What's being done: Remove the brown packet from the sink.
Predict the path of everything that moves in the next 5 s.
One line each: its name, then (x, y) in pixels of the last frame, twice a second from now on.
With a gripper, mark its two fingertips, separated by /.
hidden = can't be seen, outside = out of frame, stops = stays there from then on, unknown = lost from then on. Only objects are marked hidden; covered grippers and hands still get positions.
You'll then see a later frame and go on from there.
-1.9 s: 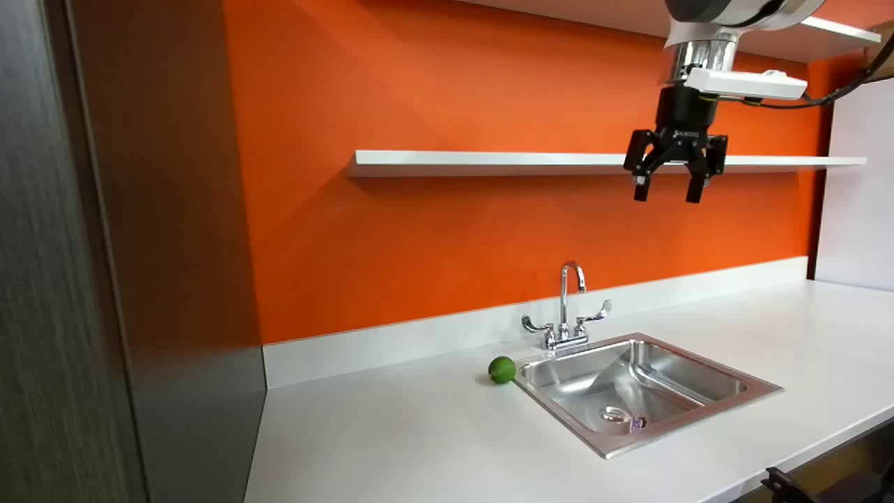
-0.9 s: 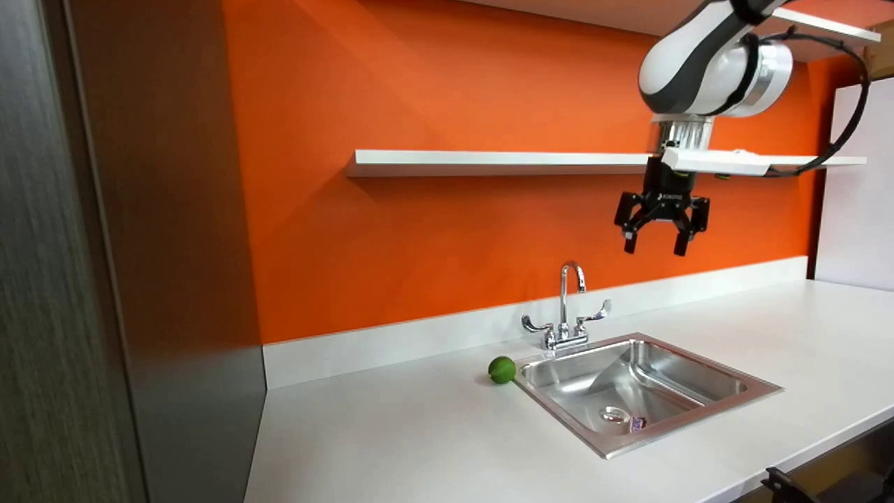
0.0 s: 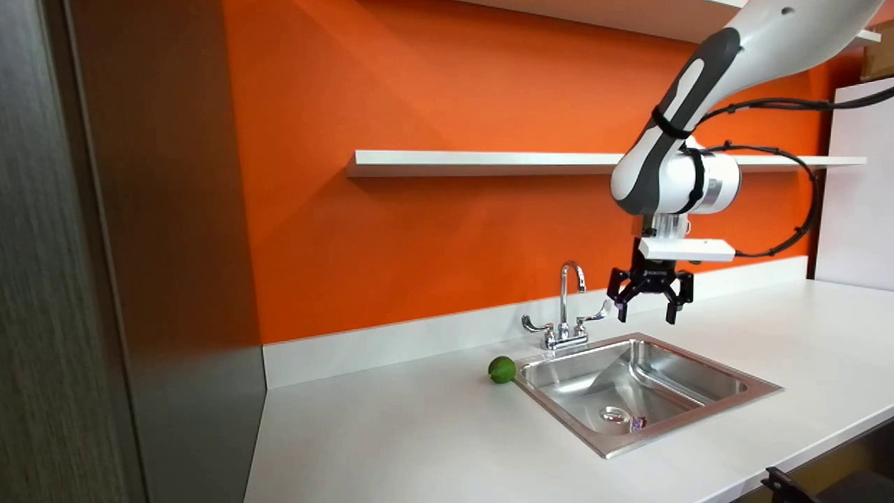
gripper: (668, 321)/(625, 321) (668, 349)/(625, 349) (671, 373)/(628, 372) (671, 391)/(629, 391) (672, 408)/(630, 409) (672, 407)/(629, 408) (671, 407)/(629, 408) (659, 408)/(619, 409) (658, 419)/(615, 417) (658, 424)/(614, 419) (659, 430)/(614, 425)

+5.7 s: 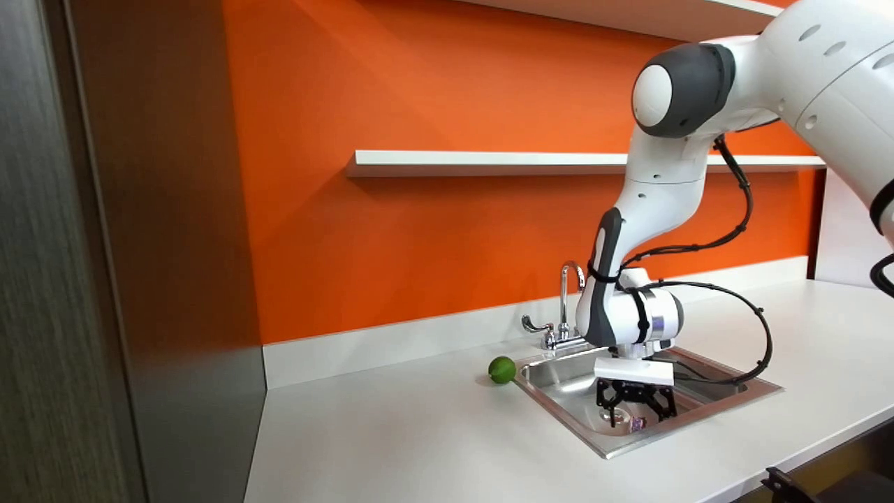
brown candy bar packet: (640, 432) (640, 432) (637, 428) (634, 422) (628, 406) (622, 388) (609, 379) (579, 385) (550, 393) (536, 411) (538, 420)
gripper: (660, 432)/(615, 426) (654, 438)/(625, 434) (646, 441)/(633, 439) (643, 437)/(632, 436) (635, 413)/(626, 412) (627, 394)/(618, 394) (618, 377)/(609, 379) (595, 372)/(588, 375) (555, 389)/(550, 395) (541, 410)/(536, 417) (543, 411)/(534, 426)

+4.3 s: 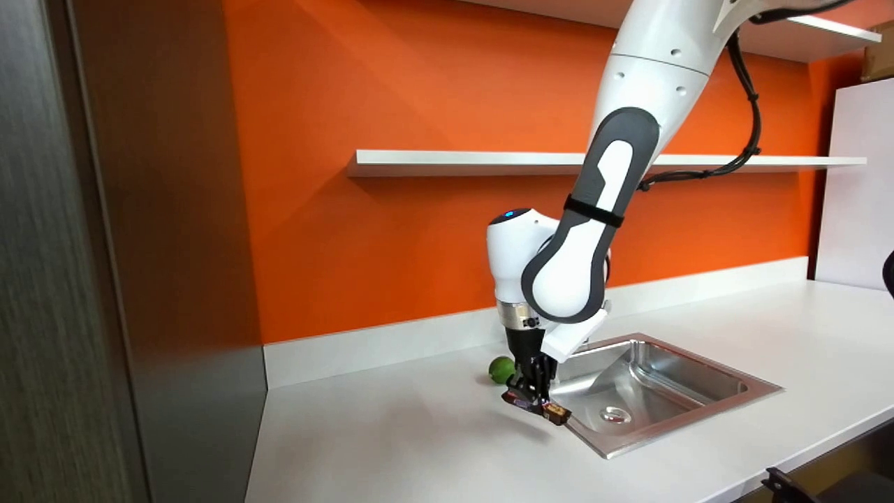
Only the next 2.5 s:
brown candy bar packet: (536, 407) (537, 418) (542, 425) stops
gripper: (542, 404)/(537, 410) (542, 415)/(537, 423) (544, 402)/(529, 428) (559, 389)/(530, 413) (577, 386)/(541, 403) (595, 391)/(554, 407)

